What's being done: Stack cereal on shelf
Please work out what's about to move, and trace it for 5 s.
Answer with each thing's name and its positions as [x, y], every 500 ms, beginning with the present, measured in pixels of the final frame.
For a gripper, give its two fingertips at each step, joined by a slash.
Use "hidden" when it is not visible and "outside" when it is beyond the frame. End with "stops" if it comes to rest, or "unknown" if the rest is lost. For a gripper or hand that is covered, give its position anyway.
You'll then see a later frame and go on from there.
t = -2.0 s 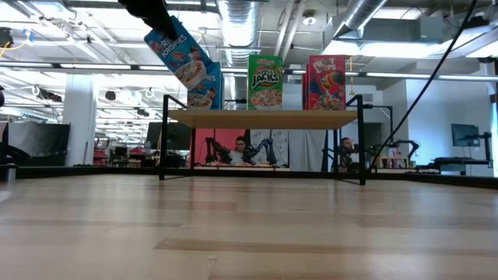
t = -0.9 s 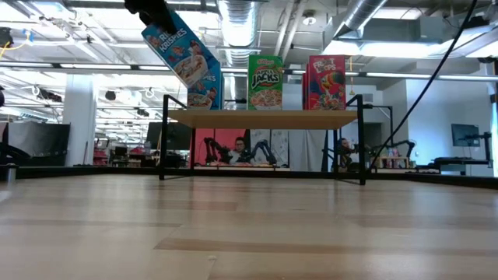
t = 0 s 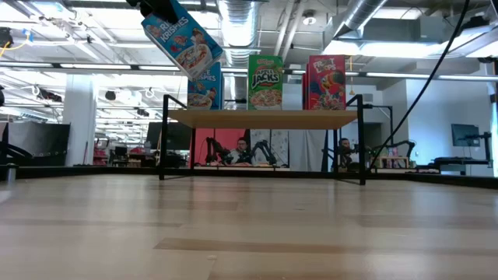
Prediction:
blue Rice Krispies cereal box: [182, 40] [190, 28] [202, 17] [209, 9] [212, 4] [212, 4] [213, 5] [214, 6] [209, 8] [195, 13] [182, 17]
robot's left gripper: [181, 29]/[177, 21] [189, 17]/[183, 9] [197, 6]/outside outside outside outside [204, 3]/outside outside outside [149, 4]/outside [144, 7]/outside
robot's right gripper: outside outside outside outside/[211, 5] outside/[213, 7] outside/[212, 4] outside/[213, 5] outside/[216, 11] outside outside [181, 0]/[193, 16]

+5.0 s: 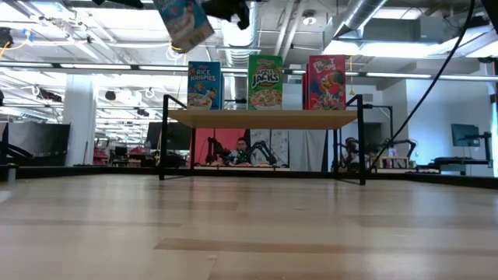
blue Rice Krispies cereal box: [182, 17] [191, 40] [196, 53] [192, 53] [183, 40] [183, 35] [179, 33] [174, 31] [169, 28] stops
robot's left gripper: [144, 7]/outside [148, 7]/outside [159, 33]/[158, 9] [166, 57]/[167, 34] [166, 51]/[162, 23] [159, 18]/outside [151, 5]/outside [163, 22]/[152, 2] [162, 19]/outside [160, 14]/[155, 2] [159, 13]/[154, 1]
robot's right gripper: [181, 0]/[193, 16] [188, 32]/[202, 44] [191, 41]/[205, 50] [186, 40]/[198, 50] [178, 24]/[191, 37] [179, 18]/[193, 29] [169, 12]/[182, 26] [167, 7]/[179, 22] [167, 9]/[179, 25] [167, 8]/[179, 25] [165, 4]/[177, 25]

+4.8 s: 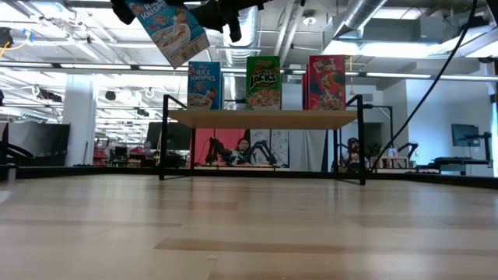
blue Rice Krispies cereal box: [167, 26] [166, 26] [174, 38] [182, 49] [190, 60] [194, 74] [194, 77] [194, 77] [194, 78] [196, 80] [198, 82]
robot's left gripper: [160, 13]/[155, 2] [159, 14]/[154, 2] [159, 4]/outside [177, 26]/[174, 24] [188, 43]/[185, 42] [190, 60]/[188, 59] [192, 61]/[190, 60] [192, 61]/[189, 61] [190, 63]/[187, 63] [185, 64]/[185, 65] [186, 63]/[186, 64]
robot's right gripper: [167, 7]/[179, 26] [165, 6]/[181, 35] outside/[187, 9] outside outside outside outside outside stops

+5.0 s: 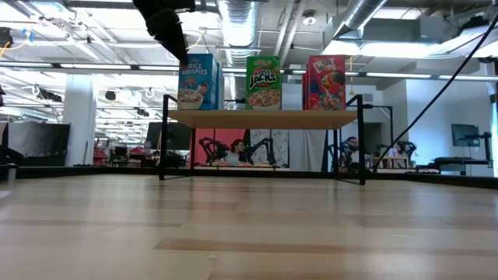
robot's left gripper: [186, 63]/[186, 64] [180, 58]/[181, 58] [174, 48]/[176, 41] [178, 63]/[179, 55] [195, 68]/[198, 61] [198, 82]/[201, 76] [205, 93]/[210, 89] [203, 93]/[209, 90] [197, 98]/[204, 95] [194, 66]/[201, 64] [170, 28]/[176, 23]
robot's right gripper: outside outside outside outside outside outside outside outside outside outside outside/[238, 10]

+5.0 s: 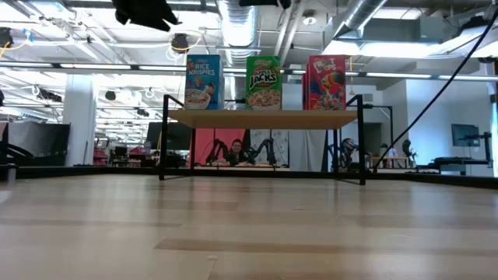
robot's left gripper: [170, 28]/[176, 23] [154, 23]/[159, 18] [145, 33]/[147, 30] [144, 37]/[146, 34] [144, 37]/[146, 33] [144, 37]/[146, 33] [144, 37]/[146, 33] [144, 37]/[146, 33] [143, 37]/[146, 33] [137, 26]/[139, 19] [125, 35]/[126, 26]
robot's right gripper: outside/[238, 10] outside/[214, 13] [202, 8]/[223, 26] [210, 14]/[234, 31] [190, 35]/[217, 50] [195, 44]/[223, 54] [197, 47]/[223, 57] [192, 53]/[219, 63] [194, 37]/[220, 48] [211, 3]/[234, 14] [229, 17]/[246, 27]

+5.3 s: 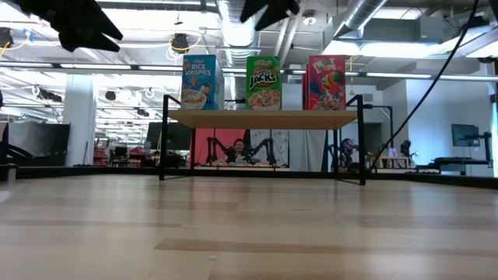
robot's left gripper: [121, 48]/[123, 38] [114, 45]/[117, 34] [114, 45]/[117, 35] [114, 47]/[114, 38] [119, 31]/[114, 20] [140, 40]/[133, 30] [141, 56]/[132, 49] [134, 58]/[126, 52] [134, 58]/[126, 53] [132, 68]/[125, 66] [132, 69]/[125, 65]
robot's right gripper: [239, 27]/[254, 35] [295, 23]/[306, 36] [332, 18]/[338, 41] [352, 24]/[347, 52] [352, 46]/[348, 60] [341, 66]/[340, 74] [331, 50]/[330, 58] [349, 18]/[346, 25] [366, 16]/[362, 24] [362, 29]/[359, 36] [361, 32]/[358, 39]

